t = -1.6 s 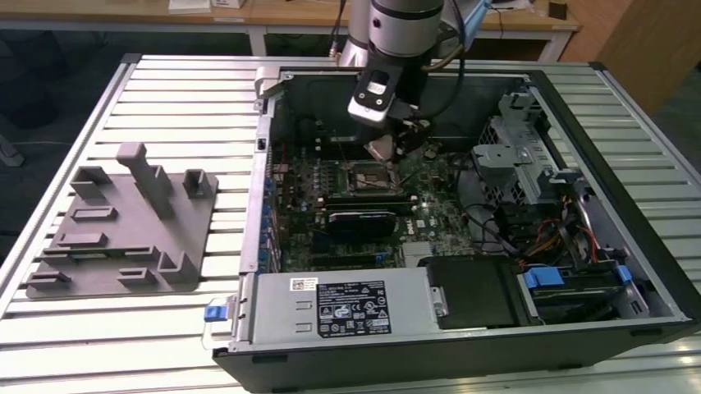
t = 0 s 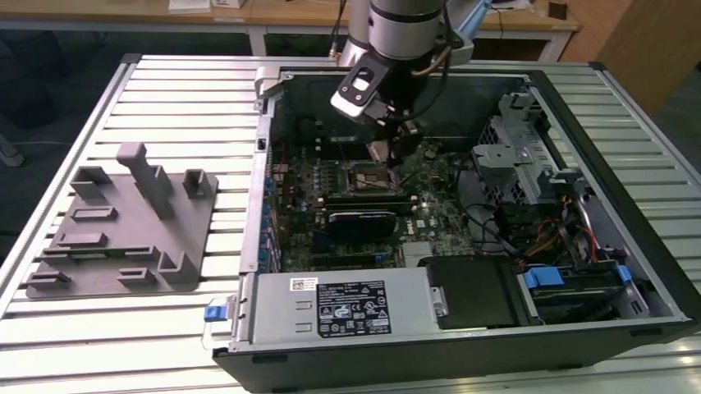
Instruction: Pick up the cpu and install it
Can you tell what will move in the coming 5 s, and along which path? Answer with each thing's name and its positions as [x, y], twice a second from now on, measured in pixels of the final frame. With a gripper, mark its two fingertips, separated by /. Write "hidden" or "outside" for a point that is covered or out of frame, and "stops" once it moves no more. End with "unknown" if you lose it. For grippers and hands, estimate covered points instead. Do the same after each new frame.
square silver CPU chip: [383, 150] [383, 151] [383, 152] [383, 154] [383, 157] [381, 159] [380, 161] [378, 163] [377, 165] stops
gripper: [391, 164]/[381, 143] [390, 165]/[382, 144] [389, 167]/[384, 146] [387, 169]/[383, 148] [387, 171]/[382, 150] [386, 173]/[381, 152] [384, 175]/[378, 154] [382, 176]/[377, 156] [381, 179]/[376, 159] stops

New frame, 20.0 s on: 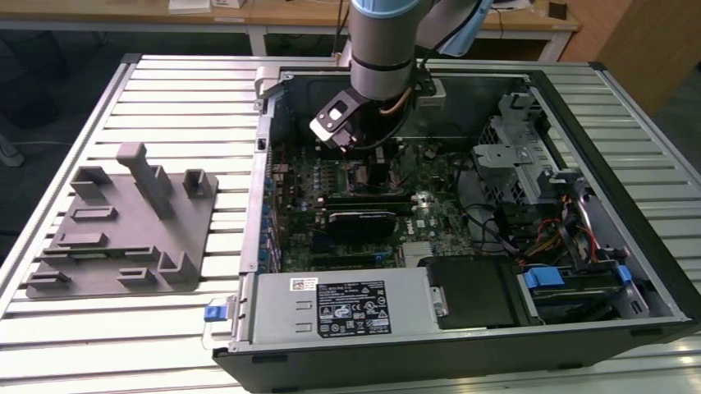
gripper: [372, 188]/[369, 165] [372, 184]/[369, 162] [373, 181]/[369, 159] [373, 181]/[369, 158] [372, 180]/[370, 160] stops

